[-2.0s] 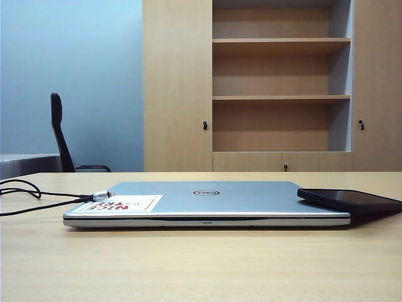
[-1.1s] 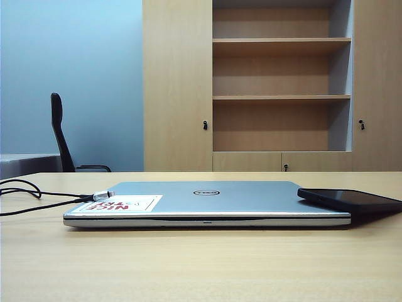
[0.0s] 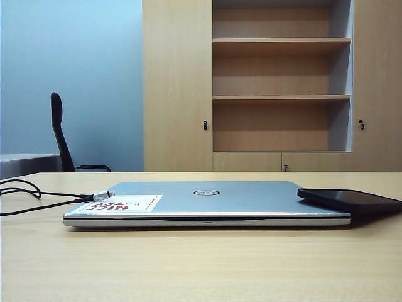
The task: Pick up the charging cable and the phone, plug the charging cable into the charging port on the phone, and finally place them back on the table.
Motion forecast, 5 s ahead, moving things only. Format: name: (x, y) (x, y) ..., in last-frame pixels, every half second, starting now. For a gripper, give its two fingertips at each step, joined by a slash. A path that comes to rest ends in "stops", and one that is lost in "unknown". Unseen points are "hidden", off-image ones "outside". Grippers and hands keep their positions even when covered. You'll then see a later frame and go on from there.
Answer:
robot's left gripper: outside outside (100, 33)/(101, 33) (91, 66)/(93, 66) (70, 111)/(71, 111) (51, 148)/(62, 165) (67, 172)/(74, 194) (60, 177)/(67, 199) (66, 186)/(73, 208) stops

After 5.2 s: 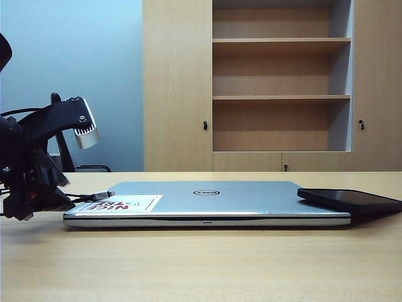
black charging cable with white plug: (53, 198) (53, 198) (54, 197) (54, 187) (49, 155) (57, 158) (62, 166) (67, 173) (72, 173) stops
robot's left gripper: (68, 186)/(73, 210) (71, 188)/(76, 212) (72, 192)/(77, 215) (85, 203)/(85, 205) (96, 117)/(97, 117) (110, 113)/(112, 113) (133, 116)/(135, 115) (129, 142)/(131, 141) (146, 141)/(148, 140) (145, 142)/(147, 141) (143, 147)/(145, 146)
robot's right gripper: outside outside outside outside outside outside (372, 5)/(372, 5) (392, 52)/(392, 52) (391, 109)/(391, 109) (401, 126)/outside (375, 161)/outside

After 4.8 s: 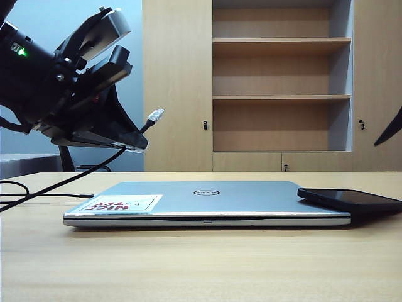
black smartphone: (350, 201) (350, 201) (350, 201) (348, 199) (344, 196) (341, 194) (339, 193) (337, 193) (337, 192) (333, 190) (330, 187)
robot's right gripper: (385, 148)/outside (368, 167)/outside (360, 178)/(401, 228) (351, 178)/(388, 227) (345, 174)/(378, 222) (346, 177)/(376, 219) (350, 182)/(372, 213) (353, 185)/(372, 212) (353, 186)/(373, 212) (359, 195)/(367, 205) (359, 197)/(364, 203)

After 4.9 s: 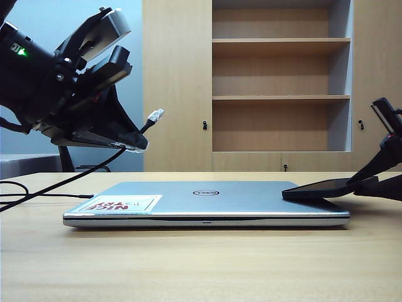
black charging cable with white plug: (72, 176) (72, 176) (72, 176) (72, 176) (72, 176) (72, 176) (72, 177) (71, 185) (77, 202) (79, 209) (79, 210)
black smartphone: (330, 188) (328, 182) (358, 162) (396, 143) (401, 174) (401, 203) (401, 202) (397, 198) (309, 141) (262, 119) (246, 121)
robot's left gripper: (143, 147)/(145, 146) (143, 147)/(145, 146) (143, 147)/(145, 146) (143, 147)/(145, 146) (143, 147)/(145, 146) (143, 147)/(145, 146) (143, 147)/(145, 146) (139, 157)/(141, 156) (132, 202)/(134, 201) (140, 204)/(142, 203) (142, 206)/(145, 205)
robot's right gripper: (359, 196)/(365, 205) (359, 195)/(362, 199) (369, 159)/(372, 162) outside outside outside outside outside (288, 131)/(291, 133) (256, 122)/(257, 124) (250, 114)/(251, 117)

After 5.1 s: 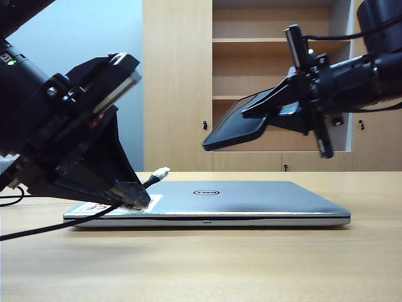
black charging cable with white plug: (79, 211) (79, 203) (81, 195) (81, 198) (81, 201) stops
black smartphone: (242, 121) (207, 130) (206, 132) (199, 138) (193, 140) stops
robot's left gripper: (143, 206)/(146, 204) (153, 192)/(155, 190) (162, 176)/(164, 174) (161, 185)/(164, 184) (163, 185)/(165, 184) (163, 185)/(165, 183) (163, 185)/(166, 183) (164, 185)/(166, 184) (162, 188)/(165, 186) (163, 187)/(165, 185) (164, 185)/(166, 183)
robot's right gripper: (244, 115)/(245, 118) (215, 125)/(215, 128) (213, 126)/(213, 129) (208, 134)/(208, 137) (203, 133)/(204, 136) stops

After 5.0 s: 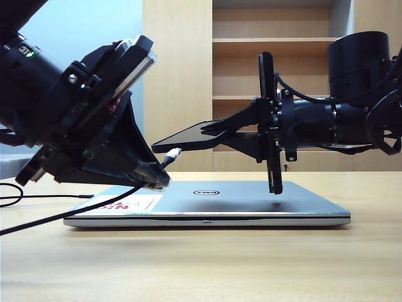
black smartphone: (193, 137) (193, 133) (193, 131) (193, 131) (195, 131) (194, 131) (192, 128) (194, 127) (199, 128) (202, 124) (200, 124)
robot's right gripper: (203, 131)/(203, 134) (201, 128)/(202, 131) (201, 125)/(201, 129) (202, 126)/(202, 129) (201, 126)/(202, 129) (201, 125)/(202, 129) (198, 122)/(199, 125) (197, 121)/(197, 124) (205, 122)/(205, 125) (210, 119)/(211, 122) (207, 118)/(208, 121)

